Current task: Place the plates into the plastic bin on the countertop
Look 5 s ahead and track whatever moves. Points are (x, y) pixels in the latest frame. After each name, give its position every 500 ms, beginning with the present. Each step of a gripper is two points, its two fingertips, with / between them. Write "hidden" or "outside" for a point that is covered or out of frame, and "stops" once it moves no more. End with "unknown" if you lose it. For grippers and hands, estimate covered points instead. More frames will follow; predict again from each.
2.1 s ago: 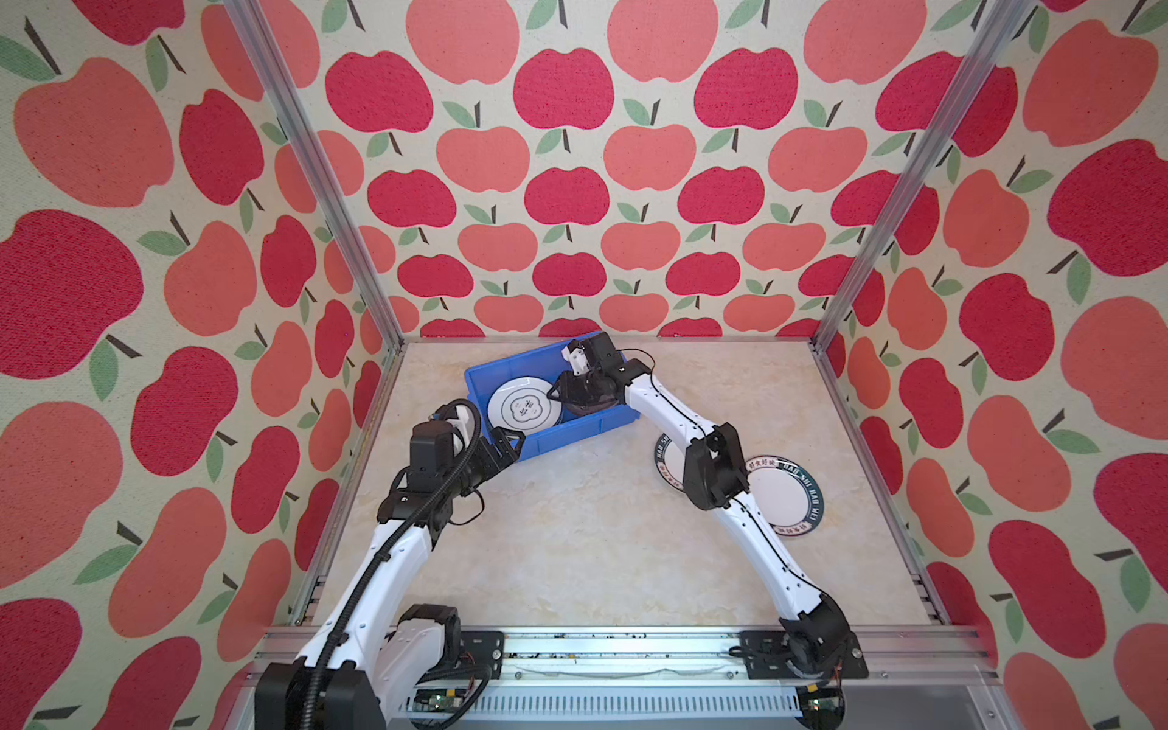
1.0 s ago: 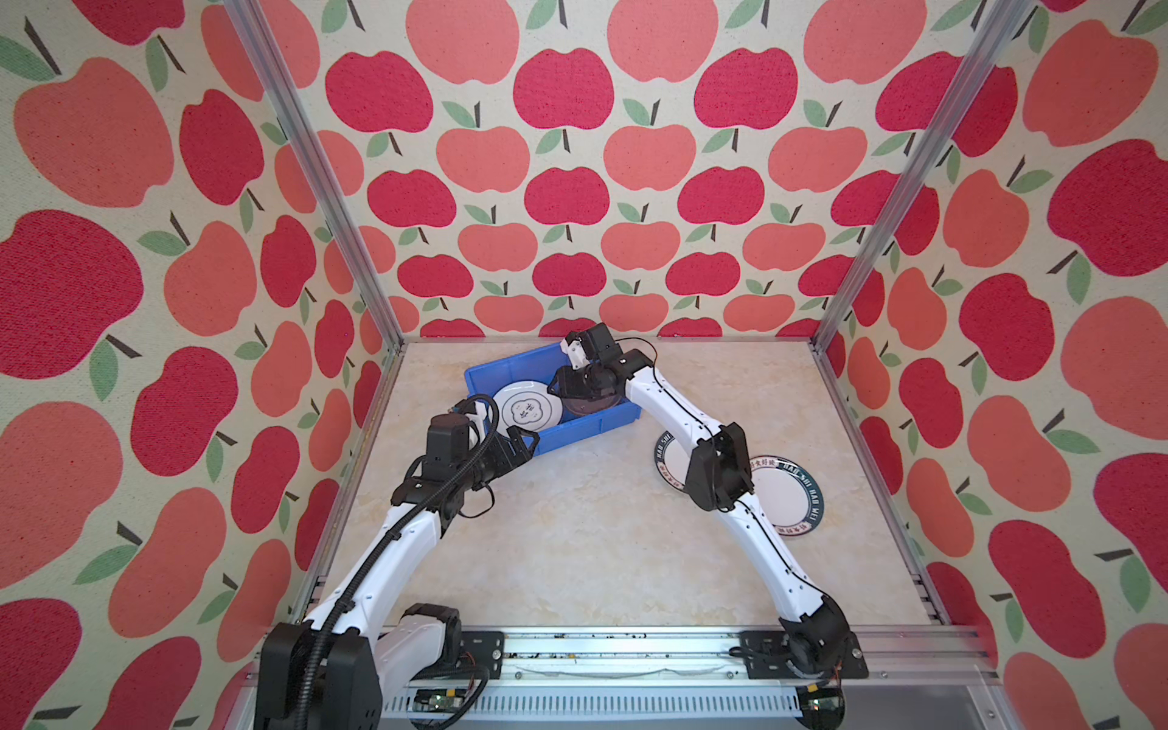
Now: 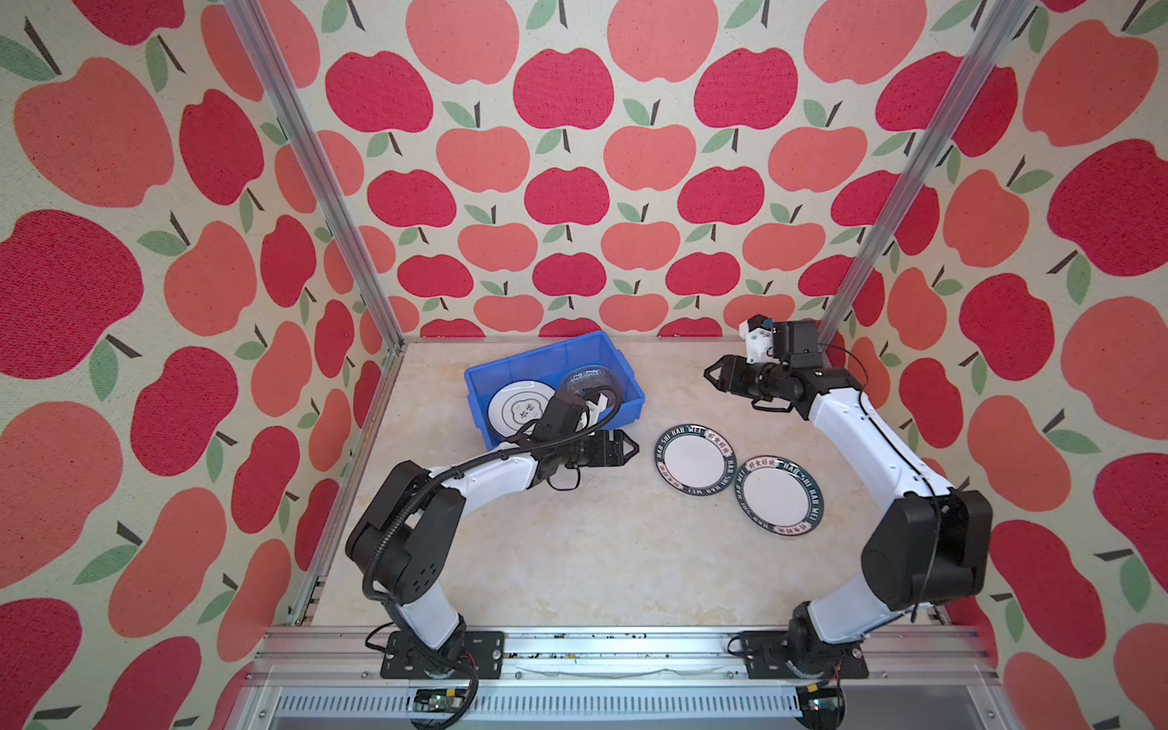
green-rimmed white plate: (695, 460) (695, 460) (695, 460) (695, 460) (688, 458) (670, 458) (672, 426) (619, 356) (557, 372) (533, 383) (521, 394)
left gripper: (639, 449)/(624, 433) (658, 447)/(648, 431) (666, 451)/(657, 435) (671, 452)/(662, 438) (661, 447)/(654, 435) (647, 446)/(641, 435) (652, 410)/(644, 396) (551, 405)/(537, 389) (542, 405)/(516, 396) stops
right gripper: (704, 376)/(719, 360) (735, 410)/(749, 395) (726, 428)/(740, 414) (720, 442)/(733, 429) (712, 444)/(723, 433) (698, 449)/(707, 440) (701, 413)/(708, 406) (648, 338)/(655, 330) (580, 358)/(586, 349) (555, 370)/(563, 361) (540, 381)/(548, 371)

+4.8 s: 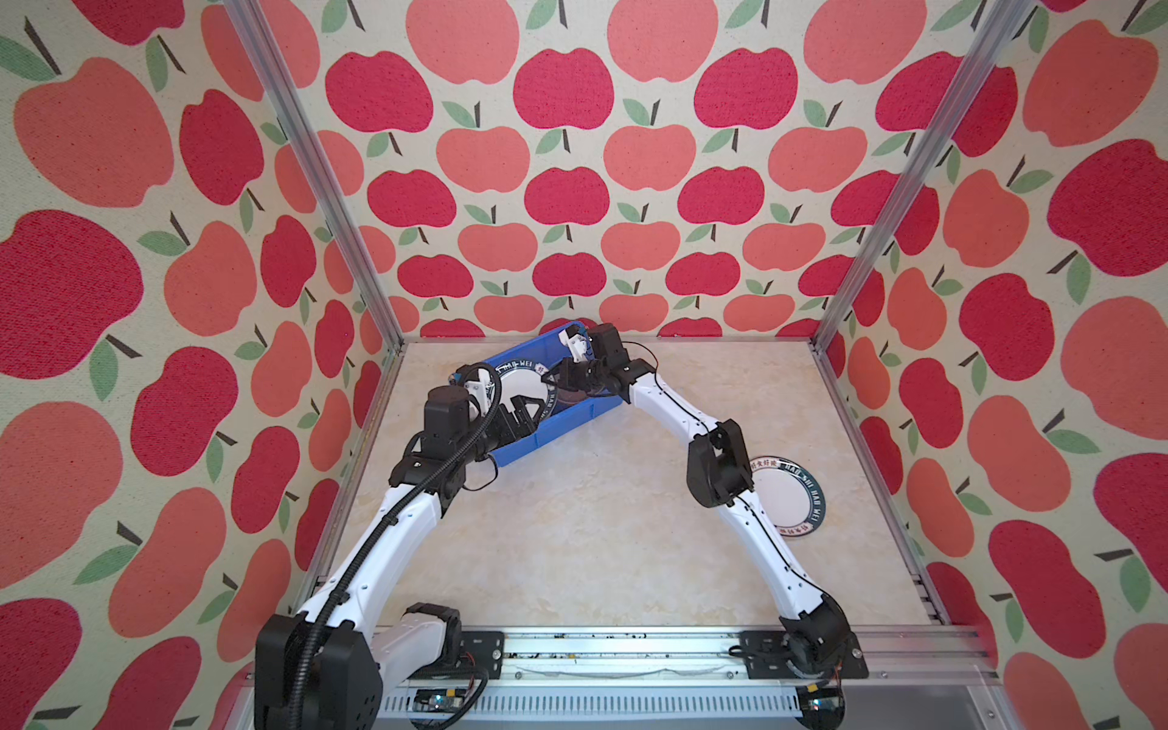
left gripper: (544, 405)/(518, 396) (542, 406)/(516, 398) (541, 407)/(515, 400) (544, 408)/(519, 400) (568, 418)/(548, 408) (644, 449)/(628, 434) (709, 468)/(695, 451) (735, 473)/(723, 457) (745, 480)/(736, 466) (750, 482)/(743, 470) (751, 482)/(745, 474)
right gripper: (542, 380)/(549, 370) (538, 383)/(546, 373) (534, 388)/(543, 376) (534, 390)/(543, 376) (565, 372)/(571, 354) (663, 384)/(667, 365) (735, 408)/(737, 387) (750, 413)/(750, 390) stops

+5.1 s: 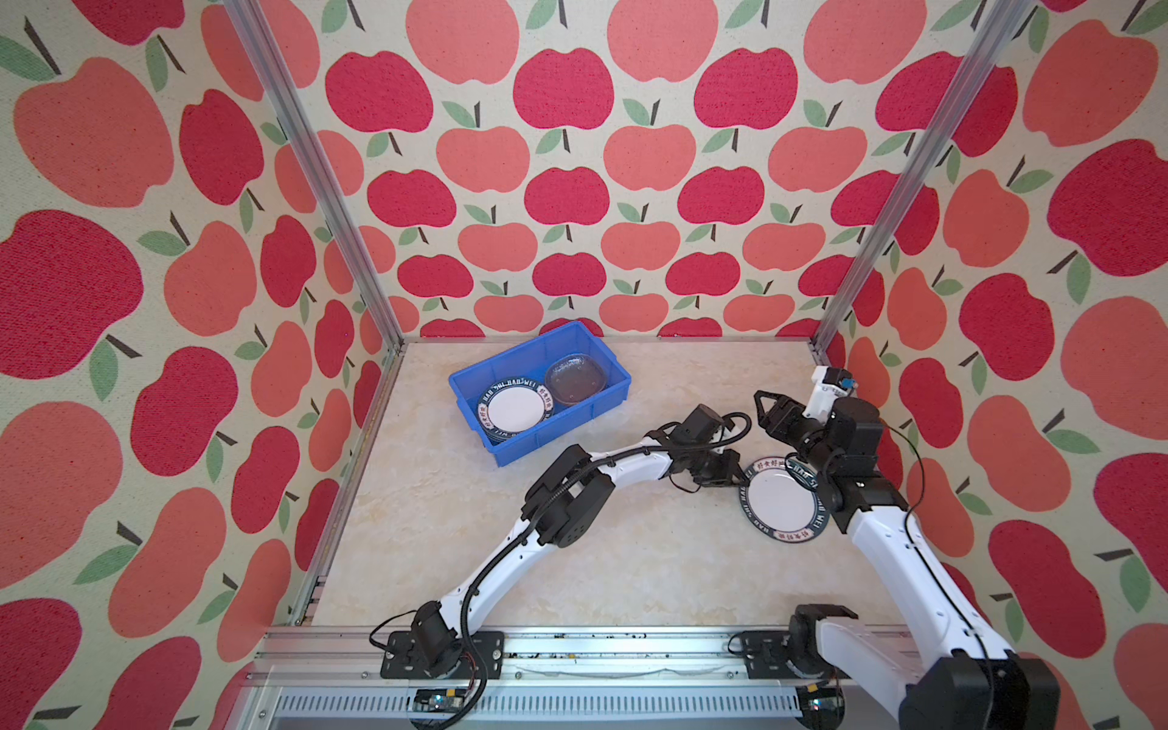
green-rimmed white plate: (783, 500) (743, 500) (674, 435) (598, 394) (571, 389) (557, 385) (541, 376) (526, 372) (519, 390) (516, 394) (515, 400)
left gripper: (750, 482)/(745, 474) (710, 485)/(706, 478) (636, 433)/(633, 426) (561, 403)/(556, 396) (531, 401)/(526, 392) (519, 398)/(513, 387) (504, 390)/(483, 379) (479, 390)/(455, 384) (483, 400)/(456, 393) stops
right gripper: (757, 416)/(757, 392) (751, 405)/(746, 383) (731, 392)/(721, 374) (659, 386)/(649, 372) (619, 377)/(614, 367) (593, 371)/(592, 362) (571, 362)/(574, 355) (554, 355)/(560, 348) (545, 374)/(552, 366) (542, 378)/(549, 370) (537, 384)/(544, 374)

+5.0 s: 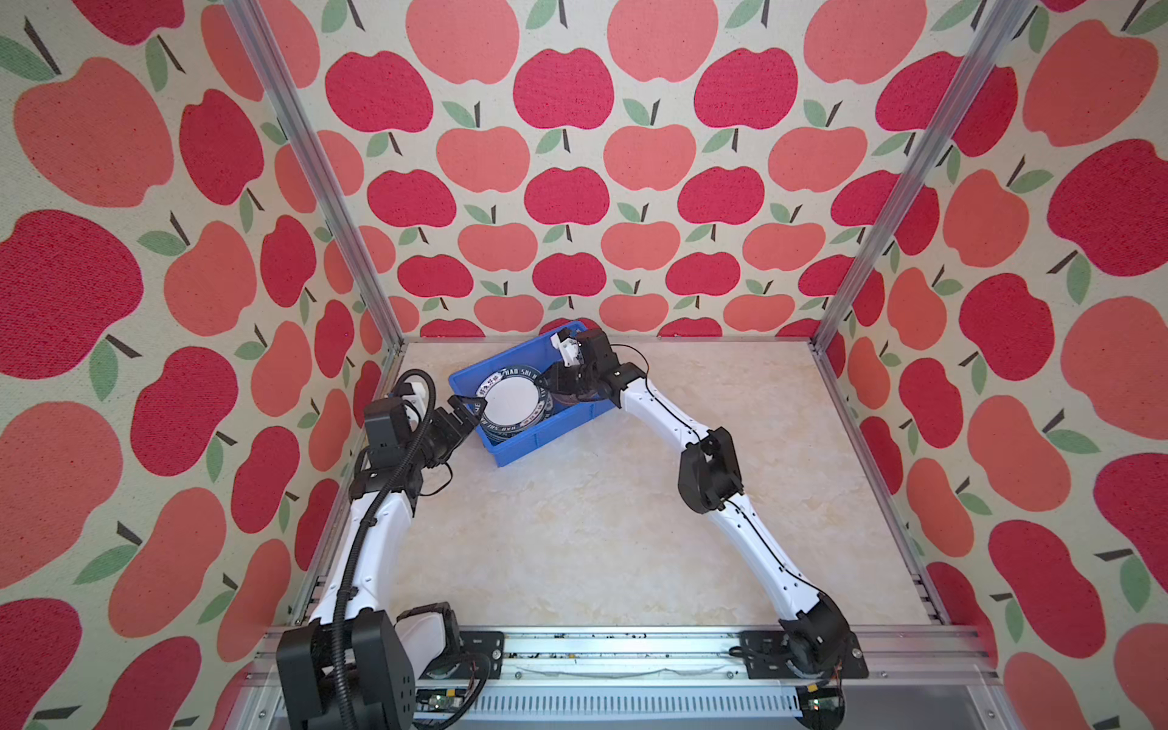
left gripper: (485, 403)/(458, 396) (485, 407)/(458, 400) (485, 409)/(458, 401) (503, 429)/(478, 424) (464, 446)/(446, 437) (476, 456)/(458, 449) (484, 447)/(465, 442) stops
right gripper: (537, 383)/(544, 374) (538, 389)/(546, 374) (542, 368)/(552, 350) (620, 363)/(636, 352) (669, 411)/(685, 402) (675, 427)/(692, 418) (712, 438)/(728, 431) (724, 435)/(743, 431) (733, 444)/(754, 439) (743, 447)/(765, 443) (745, 443)/(766, 443)

